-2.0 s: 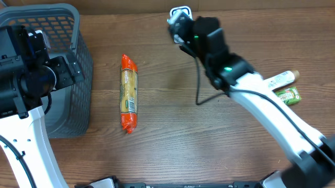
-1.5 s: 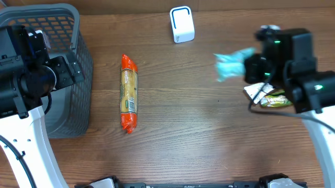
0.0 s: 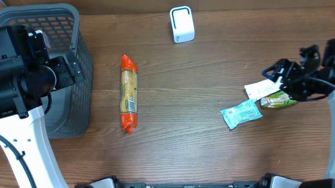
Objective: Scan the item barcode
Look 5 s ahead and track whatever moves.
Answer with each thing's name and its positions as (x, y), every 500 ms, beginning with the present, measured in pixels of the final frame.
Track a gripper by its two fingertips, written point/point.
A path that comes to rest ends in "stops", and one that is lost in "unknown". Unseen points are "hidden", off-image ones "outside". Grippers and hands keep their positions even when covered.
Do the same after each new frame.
teal wipes packet: (241, 114) (241, 114) (241, 114) (241, 114) (241, 114) (244, 114) (259, 113) (256, 113) stops
robot's right gripper: (261, 77)/(278, 88) (206, 83)/(225, 85) (183, 94)/(201, 94) (179, 98)/(197, 97) (181, 100)/(200, 98) (205, 114)/(226, 114) (224, 110)/(244, 112) (171, 88)/(190, 86) (134, 101)/(156, 95) (123, 108)/(145, 101) (122, 113)/(143, 105)

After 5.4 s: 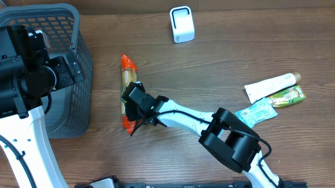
spaghetti pack with orange ends: (129, 93) (143, 94) (178, 90) (173, 94) (173, 95) (181, 92) (196, 84) (196, 84) (196, 90) (200, 101) (200, 101)
robot's right gripper: (130, 112)/(138, 109) (153, 109)/(156, 108) (182, 107)/(190, 102) (167, 108)/(182, 100) (154, 116)/(164, 112) (186, 110)/(198, 107) (211, 77)/(226, 80) (161, 68)/(178, 69) (154, 95)/(172, 92) (169, 116)/(190, 111) (198, 95)/(222, 99)

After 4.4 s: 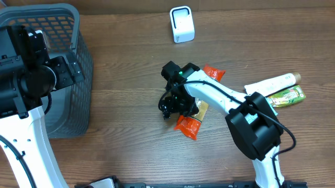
spaghetti pack with orange ends: (200, 101) (200, 101) (200, 101) (197, 100) (192, 104) (186, 110) (188, 111) (188, 111) (186, 114) (184, 119) (189, 97)
robot's right gripper: (168, 121)/(188, 116) (197, 89)/(222, 92) (196, 102)/(213, 109) (194, 107)/(202, 111) (195, 109)/(197, 109) (187, 119)/(194, 115) (192, 115)/(210, 102) (189, 128)/(205, 115) (191, 130)/(198, 125) (191, 132)/(194, 131) (197, 112)/(199, 110)

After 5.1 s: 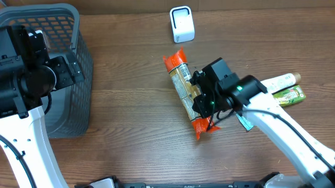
spaghetti pack with orange ends: (191, 93) (201, 94) (212, 94) (223, 95) (212, 99) (203, 101) (203, 101) (203, 101) (202, 101) (197, 104) (189, 90)
robot's right gripper: (197, 111)/(200, 109) (204, 112)/(207, 110) (212, 110)/(216, 108) (229, 109)/(231, 108) (201, 123)/(215, 113) (188, 116)/(211, 105) (201, 113)/(225, 108) (198, 123)/(221, 115) (200, 122)/(216, 115) (206, 122)/(207, 121) (195, 99)/(196, 99)

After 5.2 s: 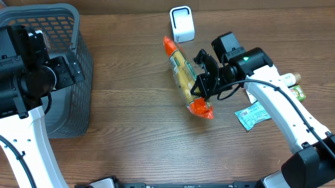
spaghetti pack with orange ends: (187, 78) (204, 38) (200, 32) (196, 27) (196, 19) (199, 20) (200, 20) (205, 19) (240, 48) (263, 73) (258, 75)
robot's right gripper: (196, 93)/(197, 92) (208, 55)/(211, 54) (209, 39)/(210, 38) (207, 29)/(208, 27) (208, 32)/(209, 30) (212, 30)/(213, 28) (214, 28)/(214, 27) (216, 37)/(217, 35) (250, 72)/(252, 73) (250, 89)/(252, 90) (248, 71)/(269, 87)

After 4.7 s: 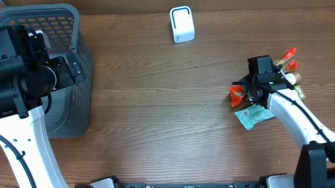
spaghetti pack with orange ends: (264, 77) (253, 73) stops
robot's right gripper: (252, 85)/(255, 89) (248, 64)/(273, 78) (260, 96)/(290, 106) (265, 102)/(297, 109) (271, 105)/(307, 111) (271, 110)/(306, 116) (271, 111)/(306, 116) (280, 116)/(316, 122) (281, 98)/(316, 103) (274, 94)/(305, 97) (265, 97)/(294, 98)

